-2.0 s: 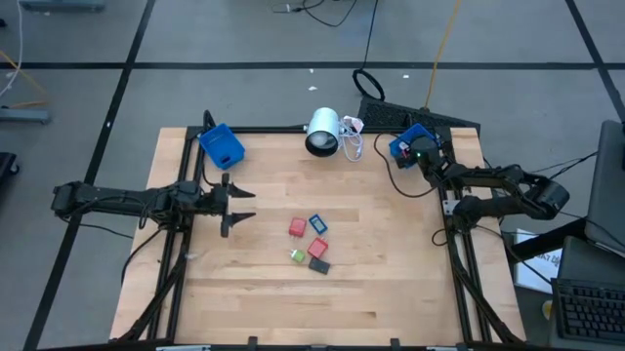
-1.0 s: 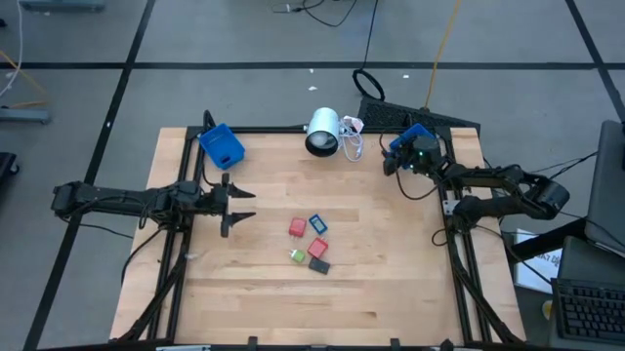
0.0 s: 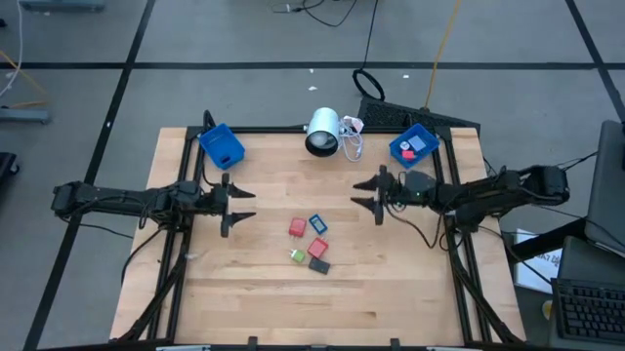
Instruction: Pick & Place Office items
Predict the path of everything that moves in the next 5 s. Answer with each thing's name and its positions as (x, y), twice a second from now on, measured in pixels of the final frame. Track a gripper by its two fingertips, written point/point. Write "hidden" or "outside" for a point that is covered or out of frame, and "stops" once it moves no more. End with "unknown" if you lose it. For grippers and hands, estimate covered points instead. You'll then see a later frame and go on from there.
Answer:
robot's right gripper: (350, 197)/(352, 187) (351, 223)/(350, 210) (351, 222)/(350, 209) (346, 235)/(344, 222) (332, 266)/(330, 249) (328, 260)/(325, 243) (322, 255)/(317, 238) (324, 257)/(318, 242) (316, 233)/(316, 217) (317, 234)/(319, 219) (319, 232)/(322, 219)

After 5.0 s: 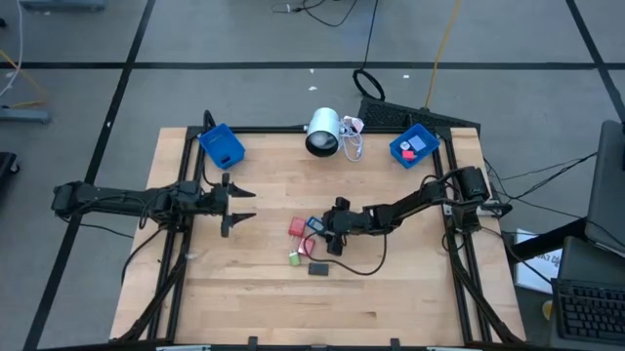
small blue box: (315, 225) (315, 224) (320, 214) (338, 202) (337, 210) (332, 214) (328, 216) (328, 216) (328, 216) (325, 216) (309, 211)
robot's left gripper: (256, 196)/(256, 213) (256, 196)/(256, 212) (256, 194)/(256, 212) (258, 195)/(256, 212) (269, 194)/(270, 202) (297, 204)/(300, 211) (320, 208)/(323, 216) (325, 210)/(329, 219) (326, 213)/(328, 219) (326, 213)/(327, 217) (318, 203)/(318, 206)
robot's right gripper: (319, 232)/(322, 219) (319, 229)/(321, 220) (325, 219)/(327, 210) (341, 209)/(343, 199) (341, 216)/(342, 206) (336, 219)/(337, 208) (332, 222)/(333, 211) stops

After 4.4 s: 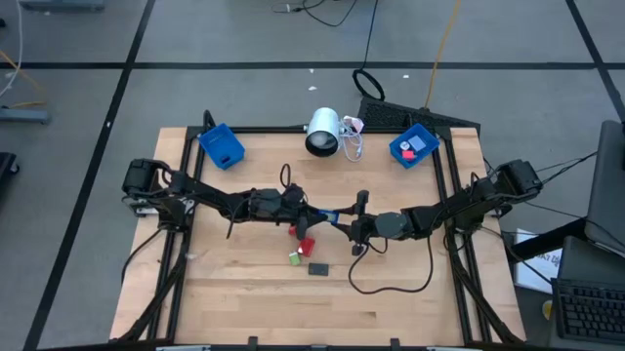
small blue box: (328, 216) (312, 212) (296, 207) (279, 203) (245, 170) (222, 149) (217, 147) (216, 147) (221, 151) stops
robot's left gripper: (326, 214)/(327, 217) (322, 207)/(322, 210) (304, 210)/(305, 215) (279, 201)/(280, 205) (234, 162)/(238, 164) (214, 144)/(217, 144) (213, 148)/(217, 147) (208, 150)/(214, 148) (217, 152)/(224, 151) (248, 167)/(253, 169) (266, 194)/(268, 198)
robot's right gripper: (332, 222)/(333, 211) (332, 220)/(334, 209) (347, 238)/(345, 226) (365, 217)/(364, 206) (369, 208)/(369, 198) stops

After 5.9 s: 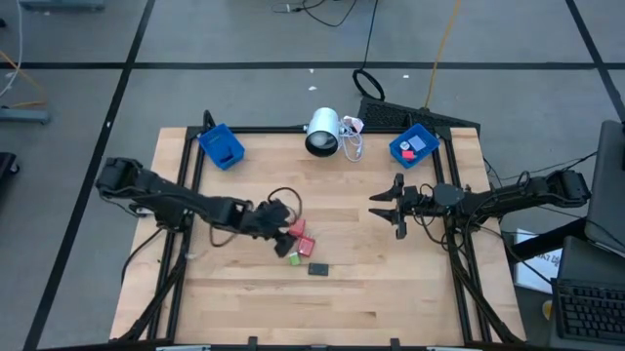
red charger: (297, 227) hidden hidden hidden hidden hidden hidden (314, 236) (321, 251) (316, 257) (317, 255)
robot's left gripper: (289, 224)/(298, 237) (292, 217)/(306, 228) (276, 218)/(288, 227) (278, 221)/(286, 231) (275, 223)/(283, 234) (282, 221)/(289, 231) (292, 222)/(298, 234) (314, 232)/(317, 245) (322, 247)/(322, 260) stops
robot's right gripper: (369, 208)/(369, 198) (368, 207)/(369, 197) (368, 207)/(368, 197) (368, 207)/(368, 197) (368, 207)/(368, 197) (368, 207)/(368, 197) (368, 209)/(368, 199) (369, 216)/(368, 205) (354, 232)/(352, 221) (324, 260)/(320, 240) (326, 264)/(322, 247)

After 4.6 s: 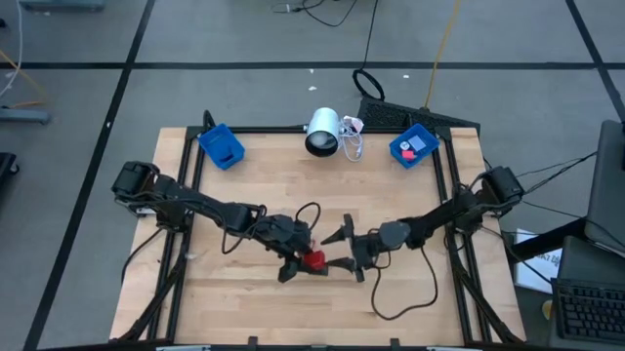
red charger: (314, 259) (317, 253) (320, 253) (319, 256) (319, 255) (319, 257) (324, 256) (334, 248) (344, 238) (353, 224) (359, 207)
robot's left gripper: (318, 252)/(317, 265) (319, 249)/(319, 262) (322, 249)/(322, 261) (321, 250)/(321, 262) (324, 245)/(321, 263) (312, 220)/(312, 239) (306, 218)/(305, 238) (311, 219)/(309, 241) (275, 198)/(276, 216) (247, 192)/(248, 208) (236, 180)/(241, 196)
robot's right gripper: (323, 262)/(320, 243) (326, 264)/(322, 247) (325, 261)/(322, 244) (323, 259)/(321, 251) (323, 259)/(322, 251) (324, 262)/(321, 254) (329, 258)/(325, 250) (337, 248)/(334, 240) (346, 242)/(343, 234) (362, 223)/(361, 215) (370, 210)/(370, 202)

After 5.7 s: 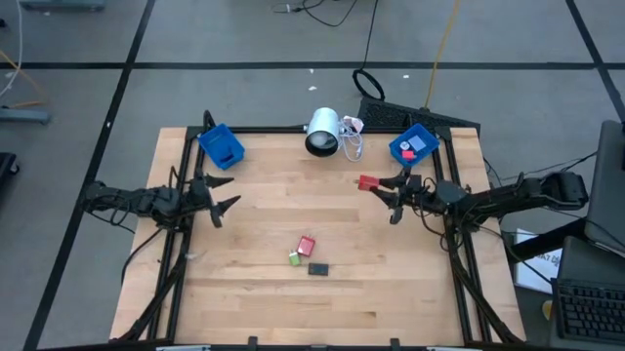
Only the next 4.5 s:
red charger: (368, 183) (379, 168) (390, 153) (400, 137) (409, 136) (416, 141) (429, 143) stops
robot's right gripper: (370, 187)/(372, 181) (374, 170)/(377, 165) (384, 151)/(388, 148) (399, 141)/(404, 139) (412, 138)/(418, 137) (411, 147)/(418, 146) (427, 150)/(433, 150) (426, 149)/(433, 149) (423, 147)/(430, 147) (421, 147)/(431, 147)

